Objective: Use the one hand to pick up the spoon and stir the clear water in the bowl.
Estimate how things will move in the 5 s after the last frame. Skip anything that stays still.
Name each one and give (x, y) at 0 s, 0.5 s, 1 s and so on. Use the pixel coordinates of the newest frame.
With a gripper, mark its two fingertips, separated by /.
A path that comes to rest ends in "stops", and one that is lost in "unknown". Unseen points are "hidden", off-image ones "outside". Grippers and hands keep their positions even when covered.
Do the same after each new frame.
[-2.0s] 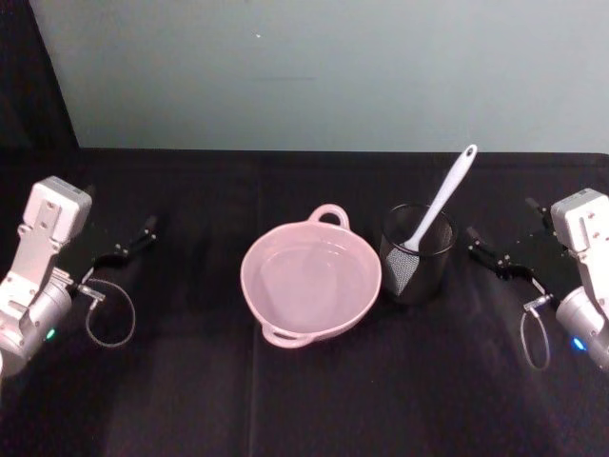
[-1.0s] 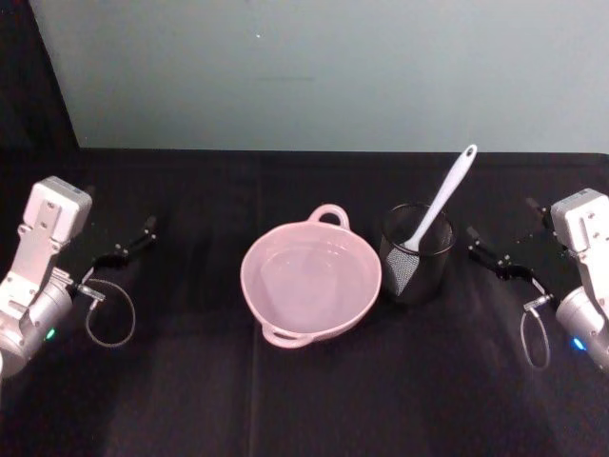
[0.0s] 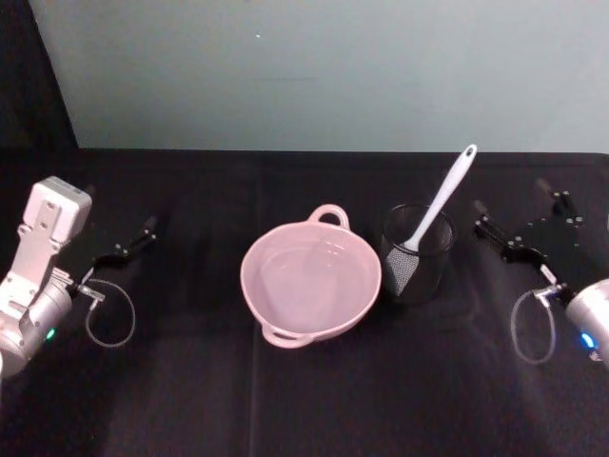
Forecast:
white silicone spatula: (428, 220) (428, 220) (428, 220) (428, 220) (428, 220) (429, 215) (431, 204) (434, 174) (438, 135) (428, 131) (414, 136)
robot's right gripper: (475, 208)/(535, 186) (457, 176)/(505, 172) (449, 166)/(485, 173) (440, 162)/(473, 171) (446, 162)/(465, 168) (453, 163)/(458, 164) (449, 147)/(455, 146) (437, 107)/(443, 104) (442, 60)/(448, 57) stops

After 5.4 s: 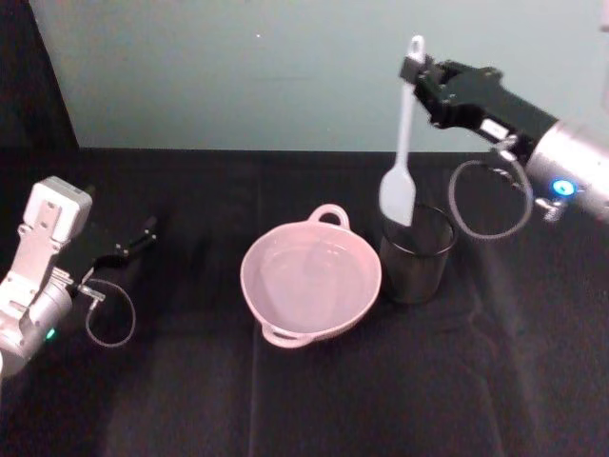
white silicone spatula: (403, 139) (349, 168) (311, 202) (302, 230) (295, 229) (292, 211) (317, 208) (307, 227) (291, 232) (286, 214) (306, 208)
robot's right gripper: (403, 68)/(410, 64) (321, 95)/(327, 91) (298, 151)/(304, 146) (290, 179)/(296, 173) (285, 184)/(290, 179) (281, 154)/(287, 150) (313, 154)/(319, 149) (312, 180)/(318, 176) (273, 183)/(279, 178) (271, 158)/(277, 154) (312, 149)/(318, 145)

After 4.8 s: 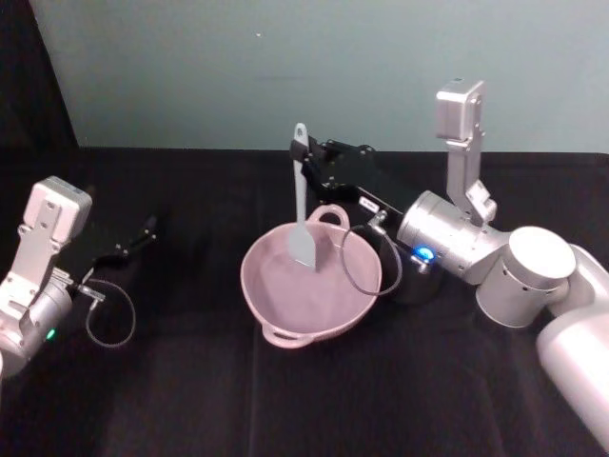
white silicone spatula: (301, 202) (314, 218) (316, 233) (285, 225) (294, 206) (315, 211) (318, 229) (283, 228) (292, 206) (300, 214) (304, 229)
robot's right gripper: (293, 149)/(299, 144) (328, 161)/(334, 156) (307, 181)/(313, 177) (266, 177)/(271, 172) (285, 149)/(291, 145) (319, 155)/(325, 151) (311, 179)/(317, 174) (271, 177)/(276, 172) (278, 153)/(284, 148) (316, 152)/(322, 148) (310, 177)/(316, 172)

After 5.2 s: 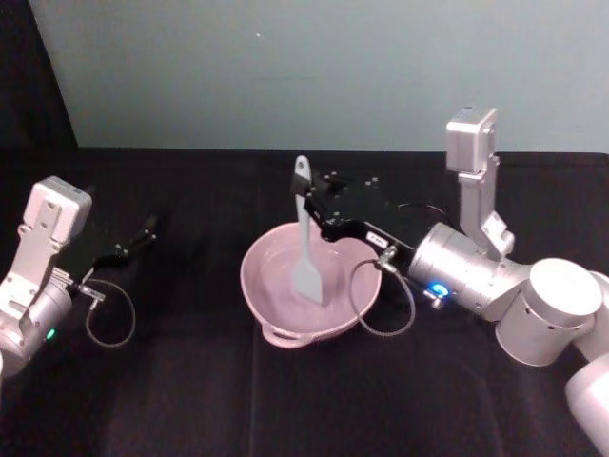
white silicone spatula: (305, 235) (311, 223) (317, 211) (323, 215) (295, 237) (266, 227) (287, 203) (318, 207) (329, 184) (341, 162) (352, 139)
robot's right gripper: (295, 183)/(301, 178) (261, 169)/(267, 165) (288, 148)/(294, 144) (317, 162)/(323, 158) (286, 189)/(292, 184) (246, 175)/(252, 170) (276, 150)/(282, 145) (309, 153)/(315, 149) (296, 167)/(302, 163) (303, 131)/(310, 126) (352, 72)/(359, 68)

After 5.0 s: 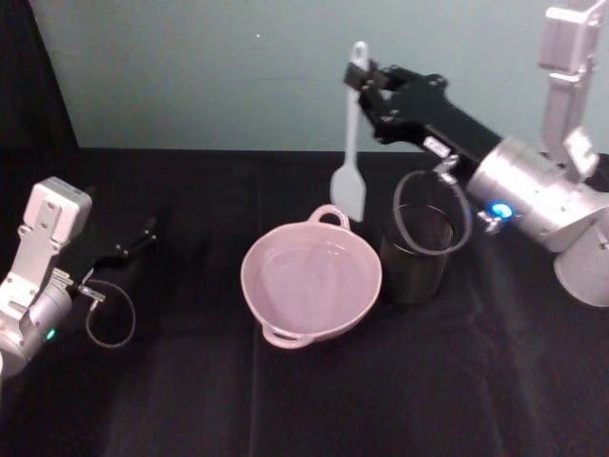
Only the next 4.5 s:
white silicone spatula: (352, 139) (401, 156) (422, 191) (418, 211) (422, 216) stops
robot's right gripper: (352, 72)/(359, 68) (436, 88)/(443, 85) (435, 129)/(442, 127) (438, 152)/(444, 152) (446, 161)/(451, 161) (447, 168)/(467, 169) (451, 195)/(488, 197) (485, 203)/(536, 196) (471, 215)/(525, 189) (472, 213)/(526, 184)

